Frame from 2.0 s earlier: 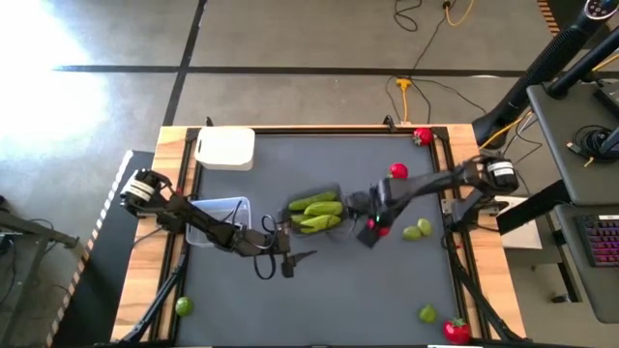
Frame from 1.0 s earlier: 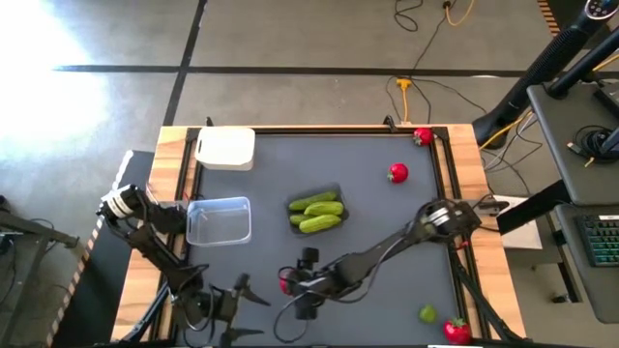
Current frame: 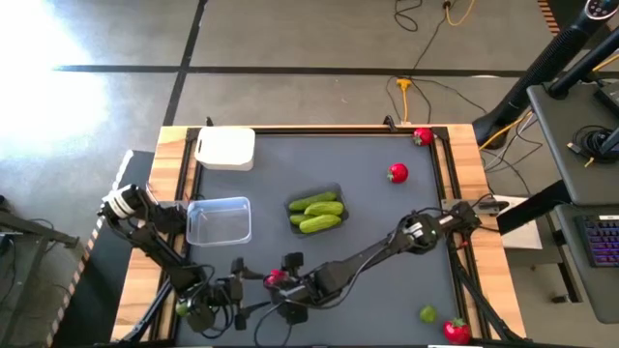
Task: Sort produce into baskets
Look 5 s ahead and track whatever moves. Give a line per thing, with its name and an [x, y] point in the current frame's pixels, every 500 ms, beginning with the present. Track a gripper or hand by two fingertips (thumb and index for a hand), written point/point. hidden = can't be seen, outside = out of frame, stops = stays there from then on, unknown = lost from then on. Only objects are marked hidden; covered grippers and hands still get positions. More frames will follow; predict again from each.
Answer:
red tomato: [277, 280] [278, 283] [278, 283] [269, 274] [260, 265] [251, 255] [217, 216] hidden hidden hidden hidden
robot's left gripper: [270, 279]/[272, 302] [274, 271]/[278, 294] [278, 270]/[281, 294] [285, 275]/[290, 297] [287, 276]/[292, 294] [258, 241]/[265, 259] [213, 207]/[227, 219] [213, 202]/[227, 213] [221, 208]/[230, 222] [228, 209]/[238, 224] [235, 205]/[247, 221]
robot's right gripper: [281, 300]/[279, 273] [294, 296]/[296, 269] [299, 309]/[300, 280] [300, 311]/[302, 283] [299, 309]/[301, 281] [299, 310]/[302, 282] [299, 311]/[302, 283] [299, 311]/[302, 283] [301, 317]/[304, 288] stops

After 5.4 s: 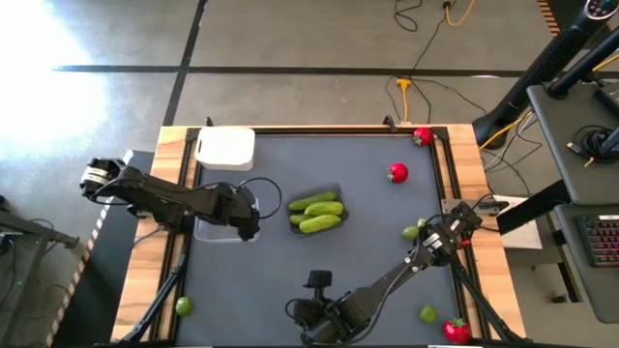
red tomato: [398, 173] [398, 173] [398, 173] [398, 173] [398, 173] [398, 173] [396, 173] [385, 197] [355, 254] [307, 286] [291, 284]
robot's left gripper: [238, 201]/[251, 217] [241, 198]/[254, 214] [251, 228]/[262, 251] [254, 260]/[261, 284] [258, 265]/[265, 289] [258, 266]/[265, 289] [258, 265]/[266, 288] [259, 264]/[266, 287] [261, 269]/[270, 293] [263, 278]/[269, 303] [264, 276]/[270, 301]
robot's right gripper: [301, 317]/[303, 288] [301, 316]/[303, 287] [321, 265]/[329, 239] [355, 192]/[372, 173] [389, 174]/[410, 165] [388, 174]/[409, 169] [389, 175]/[405, 172] [372, 185]/[386, 180] [353, 268]/[360, 253] [301, 298]/[304, 278] [292, 299]/[294, 274]

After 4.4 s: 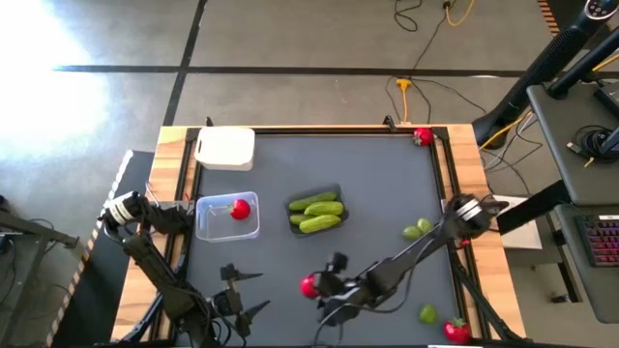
red tomato: [311, 286] [291, 284] [292, 283] [299, 283] [297, 275] [308, 268] [274, 253] [250, 234] [241, 225] hidden [232, 222]
robot's left gripper: [263, 276]/[270, 301] [264, 277]/[270, 302] [271, 275]/[277, 299] [284, 275]/[292, 299] [294, 264]/[304, 285] [304, 258]/[316, 276] [285, 255]/[295, 273] [232, 213]/[243, 227] [238, 211]/[250, 228] [237, 209]/[249, 228] [227, 217]/[239, 237]
robot's right gripper: [309, 296]/[313, 277] [291, 298]/[294, 274] [295, 299]/[296, 273] [301, 306]/[299, 279] [307, 302]/[305, 276] [312, 298]/[311, 272] [321, 296]/[321, 270] [321, 298]/[321, 272] [321, 300]/[322, 274] [321, 277]/[323, 254] [344, 212]/[354, 195]

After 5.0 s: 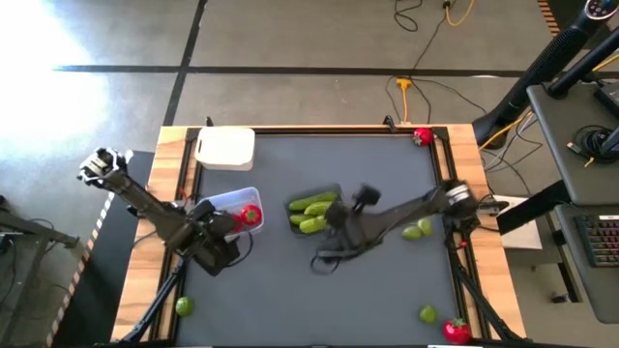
red tomato: [423, 136] [423, 136] [423, 136] [423, 136] [423, 136] [422, 136] [420, 136] [418, 136] [413, 135] [408, 134] hidden
human hand: outside outside outside [425, 328]/[452, 329] [423, 319]/[449, 326] [421, 315]/[446, 326] [420, 316]/[443, 328] [419, 316]/[441, 329] outside outside outside
robot's left gripper: [227, 217]/[239, 237] [238, 213]/[250, 234] [237, 202]/[252, 220] [233, 193]/[250, 208] [232, 192]/[249, 207] [232, 192]/[249, 206] [232, 192]/[249, 206] [233, 193]/[250, 207] [233, 193]/[250, 207] [233, 192]/[250, 206] [234, 198]/[251, 212]
robot's right gripper: [344, 212]/[354, 195] [391, 164]/[407, 151] [409, 142]/[428, 130] [405, 134]/[425, 131] [407, 130]/[428, 129] [406, 131]/[426, 134] [412, 134]/[430, 139] [411, 132]/[429, 138] [411, 137]/[426, 140] [391, 138]/[408, 135] [344, 157]/[360, 146]

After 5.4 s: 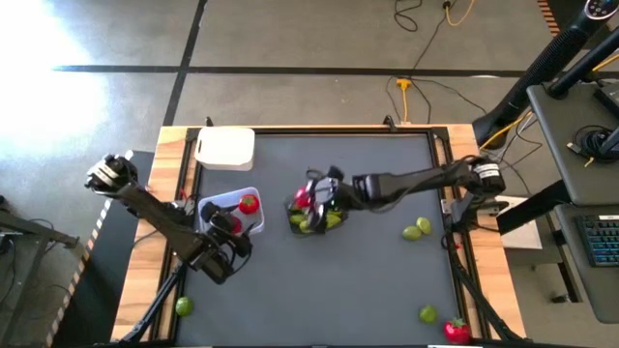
red tomato: [305, 197] [291, 249] [290, 260] [292, 267] [294, 271] [294, 273] [293, 274] [295, 273] [297, 269] [310, 258] [312, 251]
robot's left gripper: [239, 207]/[254, 223] [246, 230]/[256, 250] [262, 258]/[268, 280] [273, 261]/[280, 282] [279, 258]/[288, 281] [279, 259]/[289, 282] [270, 261]/[278, 286] [275, 260]/[284, 284] [283, 258]/[292, 282] [297, 255]/[306, 280] [308, 258]/[316, 283]
robot's right gripper: [302, 205]/[309, 187] [288, 259]/[289, 239] [288, 274]/[287, 254] [292, 279]/[288, 260] [297, 283]/[293, 259] [302, 283]/[298, 258] [313, 284]/[310, 257] [315, 287]/[311, 259] [315, 285]/[313, 257] [316, 285]/[314, 257] [326, 273]/[326, 247]

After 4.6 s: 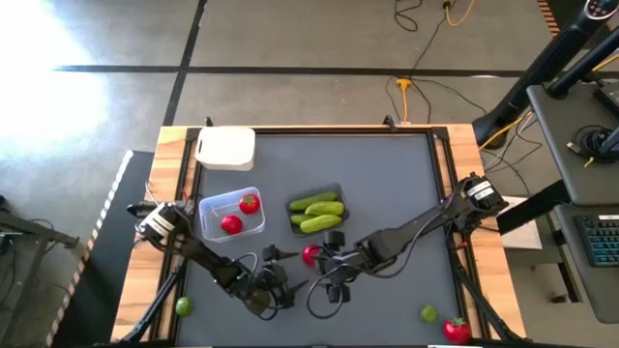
red tomato: [312, 255] [312, 250] [312, 246] [307, 252] [303, 258] [262, 217] [248, 182] [247, 195] [247, 216] [243, 220] [242, 221]
robot's left gripper: [300, 256]/[309, 281] [306, 257]/[315, 282] [301, 242]/[315, 263] [304, 241]/[318, 262] [307, 246]/[317, 262] [265, 218]/[276, 234] [236, 162]/[250, 173] [249, 206]/[258, 220] [244, 210]/[256, 226] [252, 212]/[261, 233] [287, 220]/[292, 247]
robot's right gripper: [318, 285]/[316, 258] [326, 272]/[327, 247] [322, 262]/[324, 237] [317, 272]/[316, 247] [320, 276]/[318, 251] [327, 279]/[325, 254] [325, 278]/[324, 252] [329, 279]/[327, 253] [327, 277]/[326, 251] [348, 267]/[353, 242] [404, 301]/[418, 278]

